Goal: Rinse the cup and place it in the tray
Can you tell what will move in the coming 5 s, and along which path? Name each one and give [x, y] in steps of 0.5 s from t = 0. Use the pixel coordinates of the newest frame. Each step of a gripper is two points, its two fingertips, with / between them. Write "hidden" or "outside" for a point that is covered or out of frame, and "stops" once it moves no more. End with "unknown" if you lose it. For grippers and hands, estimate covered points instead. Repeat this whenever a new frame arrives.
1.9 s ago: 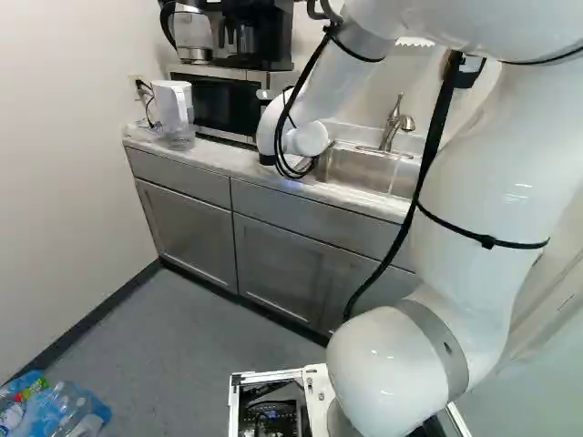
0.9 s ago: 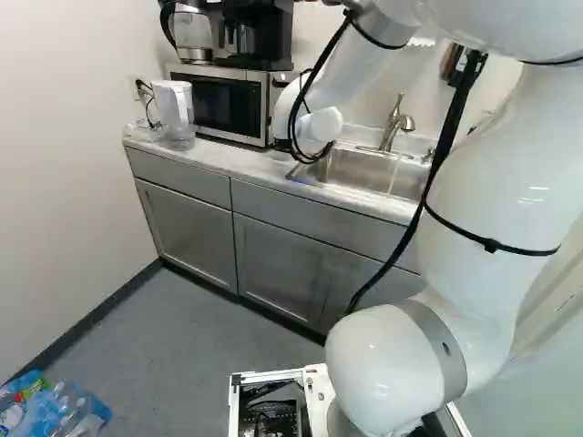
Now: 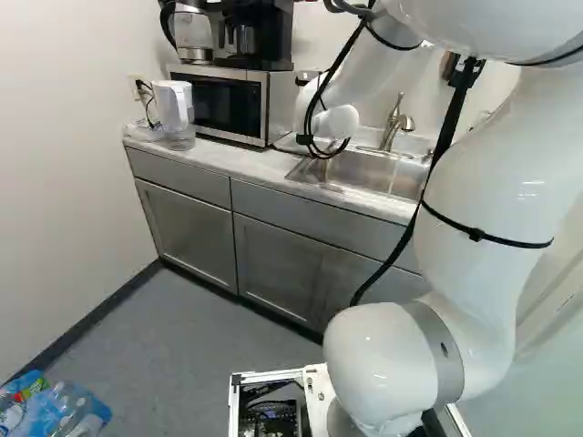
black cup: [306, 126] [318, 126] [332, 127] [345, 129] [355, 141] [365, 152] [377, 162] [390, 166] [397, 168] stops
robot gripper: [298, 116]/[318, 120] [309, 116]/[330, 120] [322, 117]/[343, 121] [336, 119]/[357, 124] [346, 131]/[367, 136] [356, 142]/[378, 147] [368, 151]/[390, 156] [381, 156]/[402, 161] [388, 158]/[410, 163] stops

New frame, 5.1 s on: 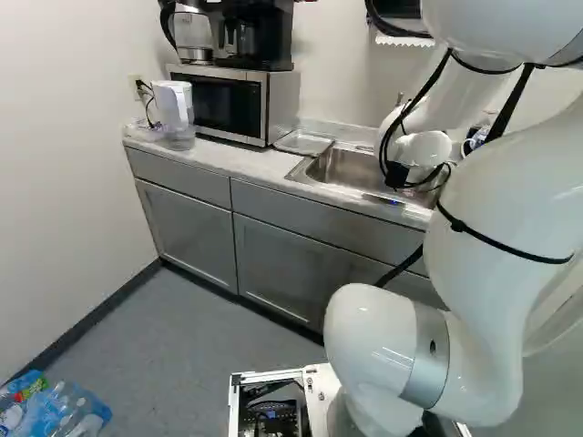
black cup: [399, 168] [399, 168] [399, 168] [399, 168] [399, 168] [399, 168] [399, 168] [399, 168] [399, 168] [397, 168] [384, 166]
robot gripper: [390, 158]/[412, 163] [390, 158]/[412, 163] [390, 158]/[412, 163] [390, 158]/[412, 163] [390, 158]/[412, 163] [390, 158]/[412, 163] [390, 158]/[412, 163] [390, 158]/[412, 163] [390, 158]/[412, 163] [387, 158]/[409, 163] [375, 156]/[397, 160]

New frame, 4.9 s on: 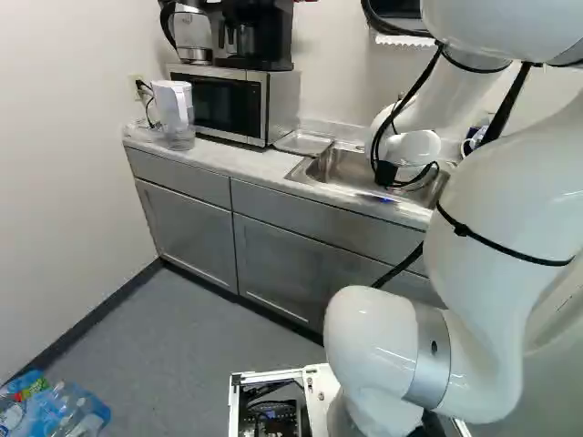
black cup: [387, 167] [373, 162] [363, 150] [361, 141] [362, 135] [363, 131] [363, 131] stops
robot gripper: [378, 157]/[400, 161] [363, 152]/[385, 157] [353, 140]/[375, 145] [351, 131]/[373, 135] [353, 125]/[375, 130] [354, 121]/[376, 126] [355, 120]/[376, 127] [358, 118]/[375, 131] [361, 116]/[373, 134] [364, 116]/[371, 136] [367, 117]/[368, 138]

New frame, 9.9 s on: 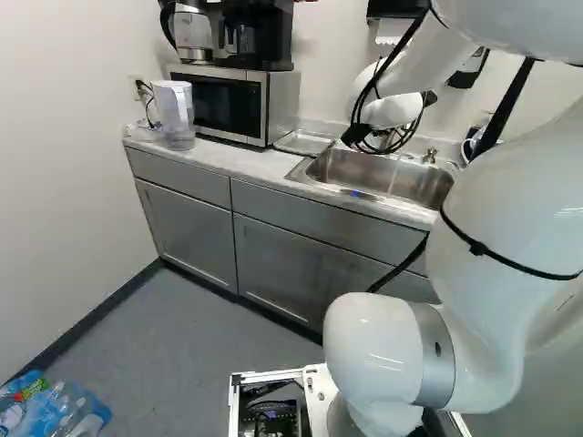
black cup: [361, 130] [363, 131] [363, 131] [360, 130] [348, 127] [334, 124] [320, 123] [313, 128] stops
robot gripper: [360, 117]/[373, 133] [357, 118]/[375, 130] [354, 121]/[376, 126] [351, 120]/[373, 125] [339, 117]/[360, 121] [324, 114]/[345, 118] [311, 114]/[331, 117] [303, 119]/[324, 123] [297, 122]/[327, 126] [294, 121]/[330, 126] [295, 113]/[332, 117]

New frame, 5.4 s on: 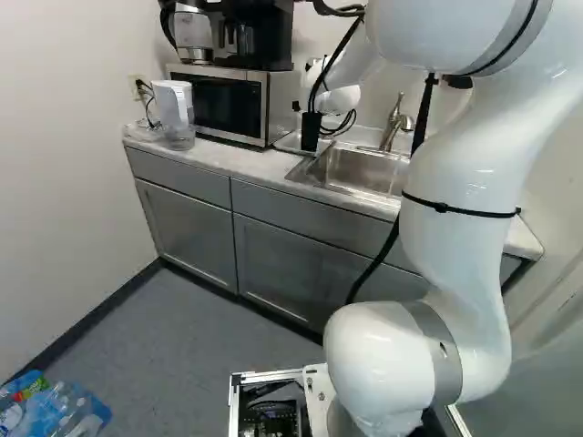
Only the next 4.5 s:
robot gripper: [296, 106]/[333, 110] [302, 97]/[340, 102] [308, 88]/[346, 94] [319, 86]/[358, 91] [332, 82]/[371, 87] [345, 75]/[384, 80] [354, 75]/[394, 80] [360, 75]/[399, 81] [364, 76]/[404, 82] [365, 78]/[404, 83]

